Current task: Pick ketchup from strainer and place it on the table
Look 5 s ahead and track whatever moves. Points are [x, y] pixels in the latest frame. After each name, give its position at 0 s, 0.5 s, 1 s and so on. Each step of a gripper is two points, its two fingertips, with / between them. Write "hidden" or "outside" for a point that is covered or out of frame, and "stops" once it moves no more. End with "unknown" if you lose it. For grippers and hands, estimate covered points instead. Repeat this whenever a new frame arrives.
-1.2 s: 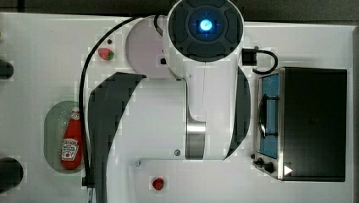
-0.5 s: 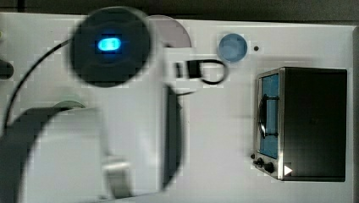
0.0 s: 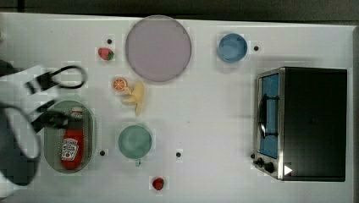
red ketchup bottle: [72, 141] [72, 141] [72, 141] [72, 141] [72, 141] [70, 139] [63, 132] [48, 115] [100, 75] hidden hidden
gripper: [79, 121]/[42, 114] [44, 149]/[10, 149] [68, 146]/[39, 146] [80, 148]/[55, 147] [81, 146]/[56, 143] [79, 145]/[62, 143] [73, 144]/[54, 142] [53, 125]/[31, 120] [107, 85]/[85, 79] [200, 80]/[181, 71] [237, 110]/[221, 100]

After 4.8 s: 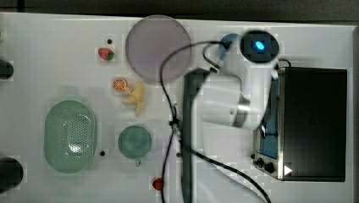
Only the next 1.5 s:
gripper: [233, 96]/[216, 86] [219, 123]/[203, 115] [198, 118]/[175, 110] [206, 96]/[182, 86]

